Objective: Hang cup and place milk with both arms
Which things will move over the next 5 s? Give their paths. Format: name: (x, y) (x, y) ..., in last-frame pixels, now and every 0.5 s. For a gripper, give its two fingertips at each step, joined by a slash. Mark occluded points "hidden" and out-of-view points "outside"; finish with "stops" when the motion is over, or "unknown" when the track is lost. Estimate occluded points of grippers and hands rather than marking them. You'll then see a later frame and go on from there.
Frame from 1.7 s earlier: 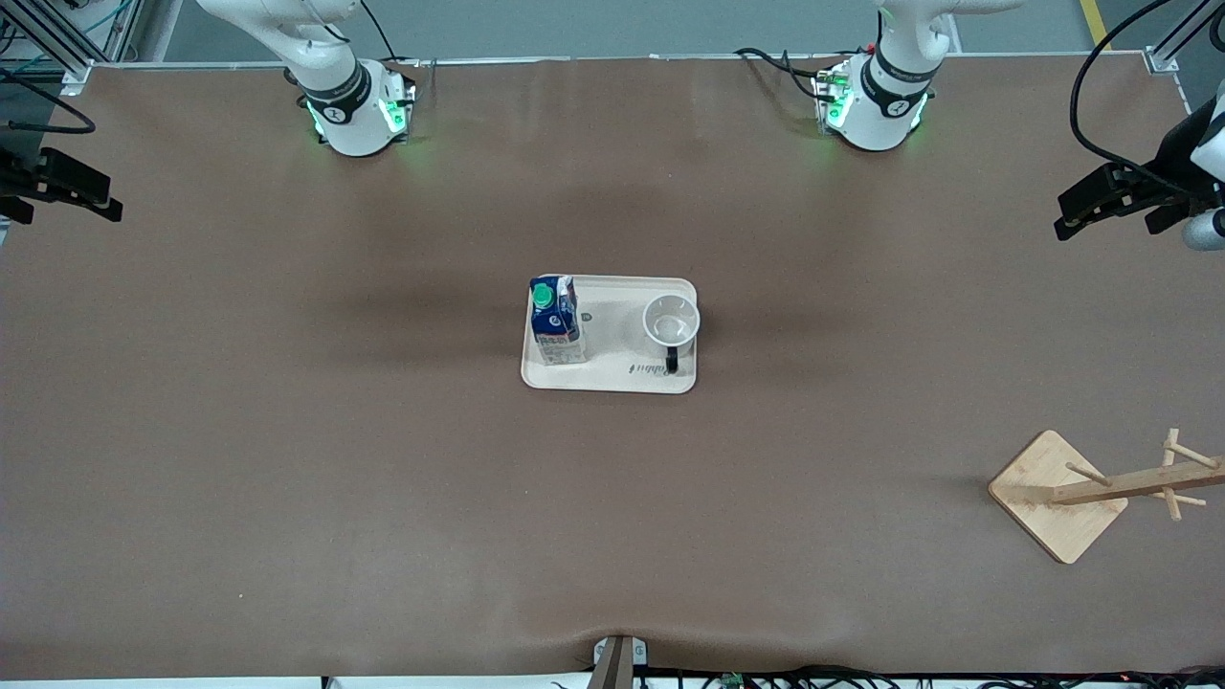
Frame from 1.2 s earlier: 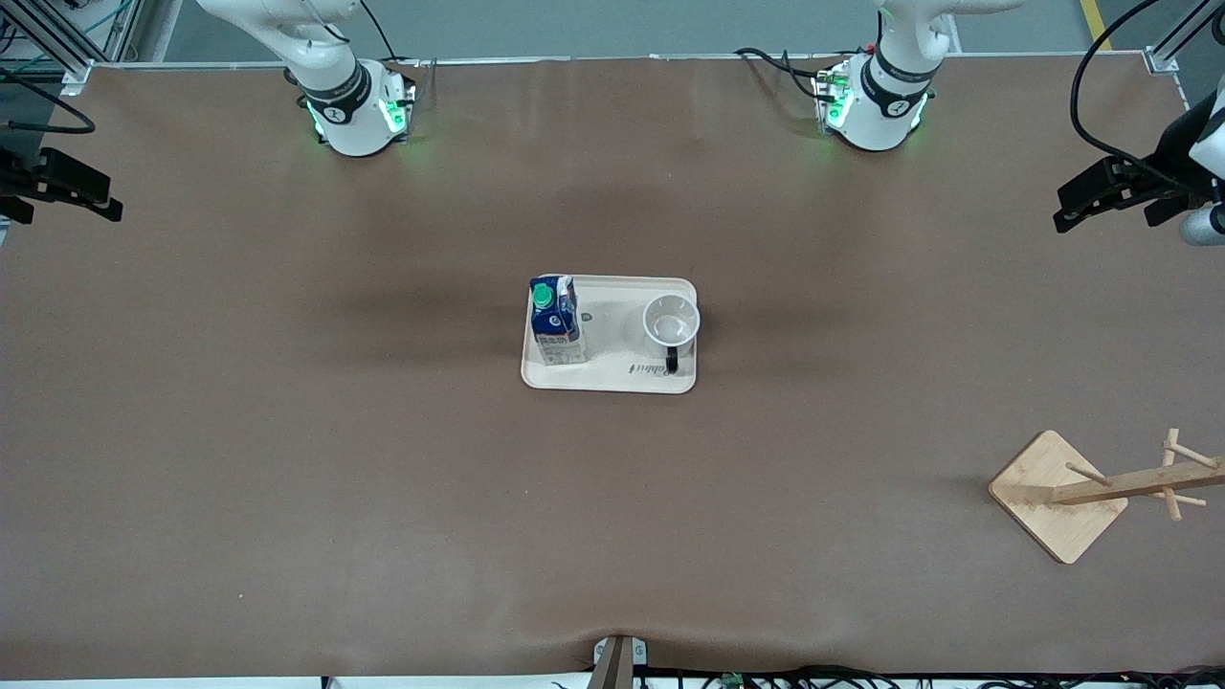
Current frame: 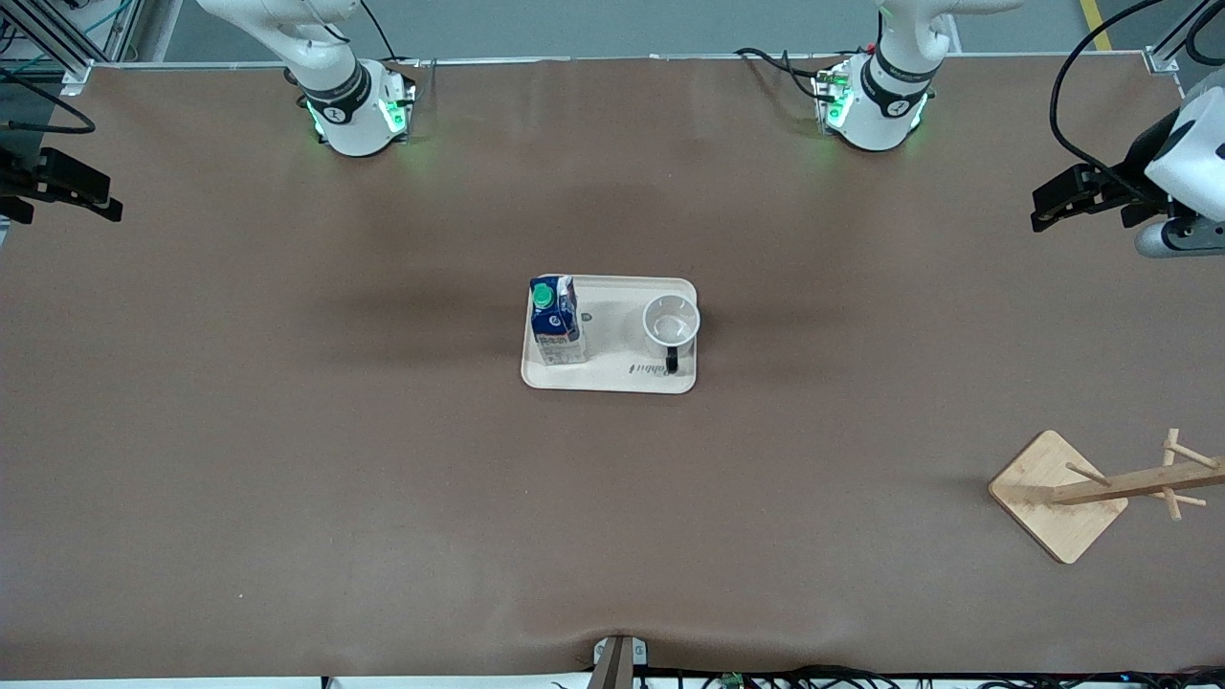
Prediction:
white smiley mug with black handle: (670, 325) (670, 325) (670, 325) (670, 325) (670, 325) (670, 325) (670, 325) (670, 325) (688, 336) (707, 347) (800, 359)
robot's left gripper: (1038, 224)/(1119, 220) (1026, 230)/(1106, 227) (926, 262)/(998, 257) (852, 277)/(916, 271) (731, 288)/(790, 283) (672, 291)/(724, 288) (666, 319)/(708, 314) (677, 323)/(699, 320) (685, 327)/(689, 326) (712, 333)/(717, 332) (833, 356)/(837, 355)
robot's right gripper: (34, 215)/(117, 213) (34, 215)/(117, 213) (34, 215)/(117, 213) (33, 215)/(116, 213) (42, 224)/(123, 221) (49, 231)/(129, 228) (79, 257)/(154, 254) (121, 276)/(192, 269) (207, 335)/(271, 322) (328, 352)/(388, 339) (444, 323)/(504, 317)

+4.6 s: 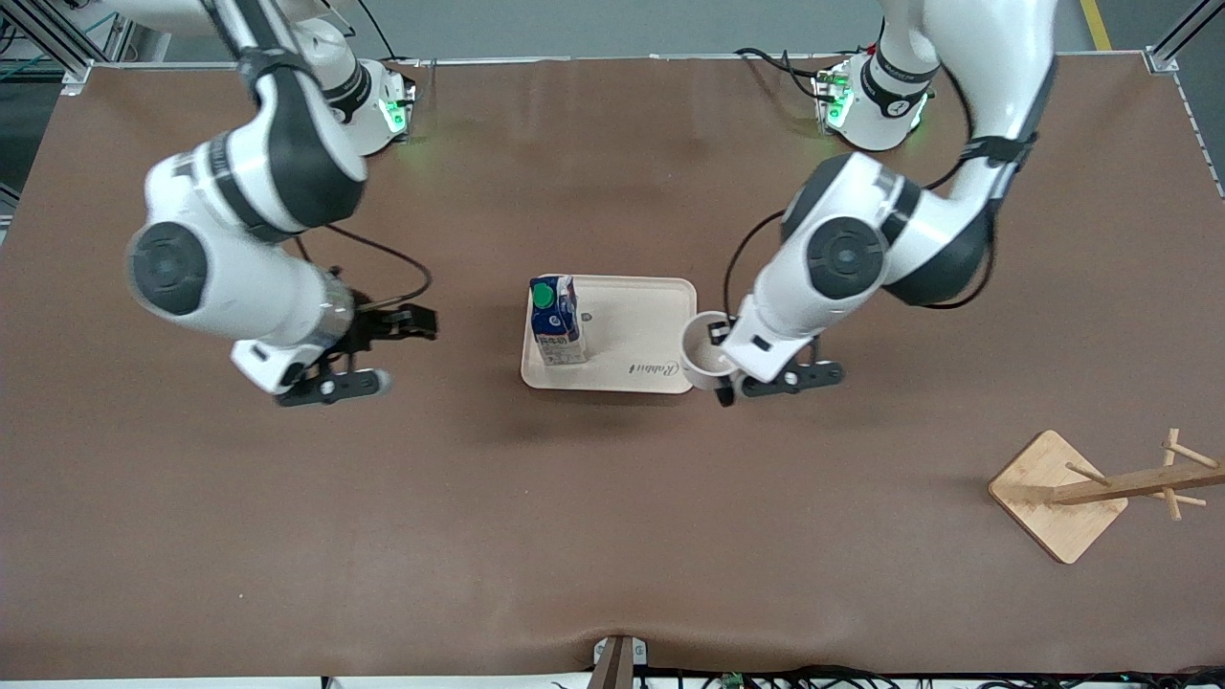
blue and white milk carton: (555, 320) (555, 320) (555, 320) (555, 320) (545, 329) (488, 341) (340, 358) (266, 366) (251, 359) stops
white smiley mug with black handle: (712, 350) (828, 362) (944, 375) (1059, 387) (1102, 385) (1135, 388) (1146, 400) (1157, 410) (1166, 424) (1148, 482) (1141, 468)
robot's left gripper: (738, 340)/(742, 339) (867, 362)/(872, 361) (1008, 378)/(1014, 378) (1101, 381)/(1107, 382) (1145, 380)/(1151, 382) (1181, 386)/(1187, 387) (1189, 398)/(1195, 400) (1202, 406)/(1208, 407) (1214, 409)/(1220, 411) (1188, 411)/outside (1167, 400)/outside
robot's right gripper: (367, 343)/(428, 333) (459, 324)/(518, 319) (517, 311)/(574, 307) (526, 300)/(581, 295) (536, 304)/(567, 304) (473, 315)/(505, 318) (287, 339)/(320, 340) (206, 353)/(236, 353) (204, 342)/(232, 342) (200, 336)/(239, 337) (172, 340)/(228, 339)

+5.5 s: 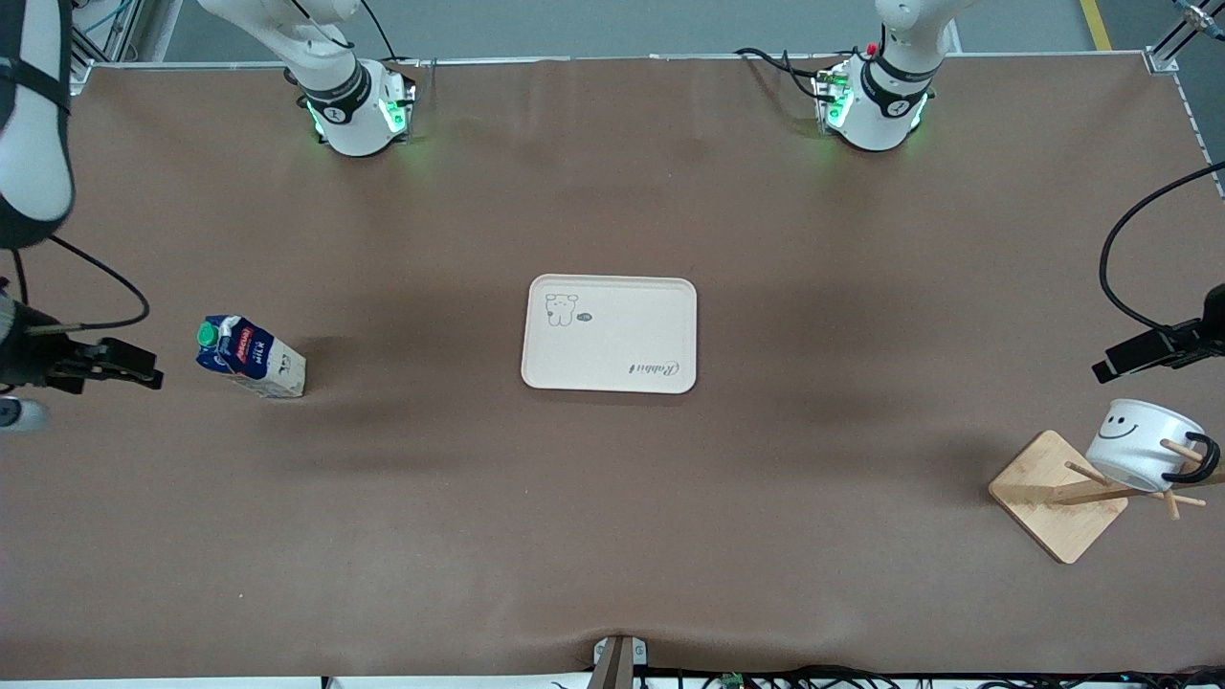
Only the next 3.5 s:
robot's left gripper: (1101, 375)/(1167, 361) (1089, 358)/(1157, 343) (1100, 325)/(1172, 309) (1085, 270)/(1165, 253) (1052, 235)/(1132, 221) (1046, 233)/(1125, 224) stops
robot's right gripper: (82, 385)/(155, 381) (37, 246)/(124, 237) (74, 181)/(155, 172) (70, 198)/(150, 195) (49, 208)/(131, 208) (49, 209)/(131, 209) (48, 209)/(130, 209) (40, 210)/(121, 212)

